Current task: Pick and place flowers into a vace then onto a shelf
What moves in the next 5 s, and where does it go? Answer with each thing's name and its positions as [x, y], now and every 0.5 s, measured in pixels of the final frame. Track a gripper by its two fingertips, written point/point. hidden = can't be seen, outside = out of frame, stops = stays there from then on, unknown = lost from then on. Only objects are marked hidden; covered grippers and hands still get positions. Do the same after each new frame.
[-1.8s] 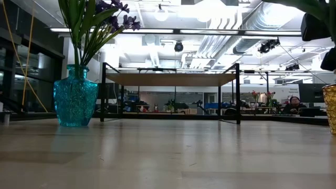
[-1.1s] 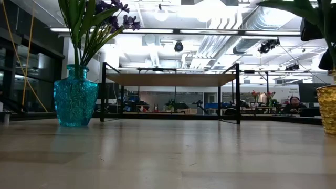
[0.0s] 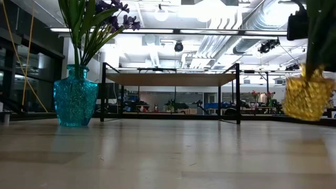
yellow glass vase with flowers: [308, 94] [265, 36] [218, 7] [215, 29] [215, 47] [213, 56] [211, 61] stops
robot's right gripper: [311, 68]/[311, 69] [273, 19]/[273, 20] outside [217, 13]/[217, 15] [217, 34]/[218, 35] [214, 44]/[214, 45] [211, 50]/[212, 51] [213, 52]/[214, 54] stops

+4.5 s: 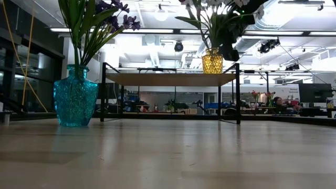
robot's left gripper: outside outside outside outside outside outside outside outside [8, 46]/[18, 44] [70, 51]/[76, 52] [12, 55]/[22, 54]
robot's right gripper: [211, 51]/[213, 56] [212, 51]/[214, 55] [218, 44]/[220, 48] [230, 19]/[232, 22] outside outside outside outside outside outside outside

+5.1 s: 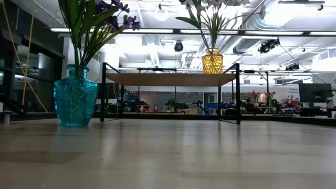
robot's left gripper: [10, 55]/[17, 54] [29, 59]/[39, 59] [52, 64]/[59, 63] [65, 77]/[71, 77] [83, 61]/[89, 60] [87, 62]/[93, 61] [87, 39]/[92, 38] [78, 40]/[82, 40] [65, 41]/[69, 41] [86, 17]/[89, 17] [85, 28]/[88, 29]

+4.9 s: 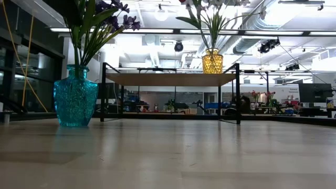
robot's left gripper: [86, 24]/[88, 24] [94, 26]/[97, 27] [97, 27]/[101, 26] [99, 26]/[104, 22] outside outside outside outside outside outside outside

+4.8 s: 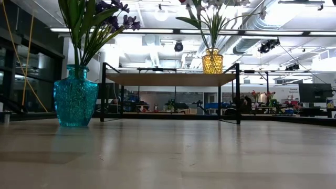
robot's left gripper: outside outside outside outside outside outside outside [40, 32]/[69, 1] [45, 42]/[75, 33] [73, 42]/[88, 50] [71, 44]/[86, 52]
robot's right gripper: outside outside/[315, 4] [315, 7]/[315, 13] [315, 9]/[315, 15] [315, 9]/[315, 15] [315, 9]/[315, 15] [307, 0]/[308, 6] outside outside outside outside

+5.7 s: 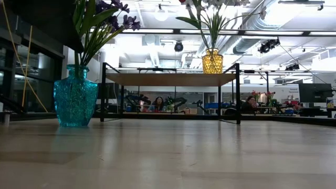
robot's left gripper: [73, 45]/[89, 51] [74, 49]/[91, 55] [70, 53]/[88, 60] [75, 51]/[91, 58] [78, 50]/[93, 58] [77, 57]/[92, 69] [82, 62]/[92, 70] [79, 67]/[86, 73] [81, 67]/[86, 71] [83, 68]/[84, 69] [78, 70]/[78, 70]

